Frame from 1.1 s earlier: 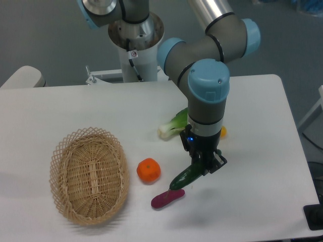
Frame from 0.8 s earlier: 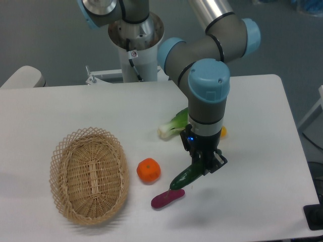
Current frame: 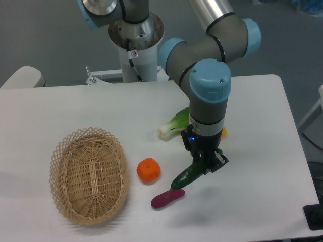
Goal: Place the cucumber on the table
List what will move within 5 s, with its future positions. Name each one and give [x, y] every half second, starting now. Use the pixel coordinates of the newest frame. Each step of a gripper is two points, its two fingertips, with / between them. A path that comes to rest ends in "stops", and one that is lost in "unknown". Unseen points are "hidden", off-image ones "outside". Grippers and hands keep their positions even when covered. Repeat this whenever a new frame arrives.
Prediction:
dark green cucumber: [197, 170] [201, 166] [210, 171] [213, 171] [212, 169] [210, 169] stops
gripper: [206, 171]/[197, 163] [209, 168]/[201, 160] [219, 174]/[212, 165] [220, 174]/[214, 165] [219, 172]/[214, 163] [217, 172]/[211, 164] [215, 171]/[209, 162] [224, 177]/[208, 156] [233, 183]/[211, 163] [244, 176]/[218, 156] [269, 159]/[245, 137]

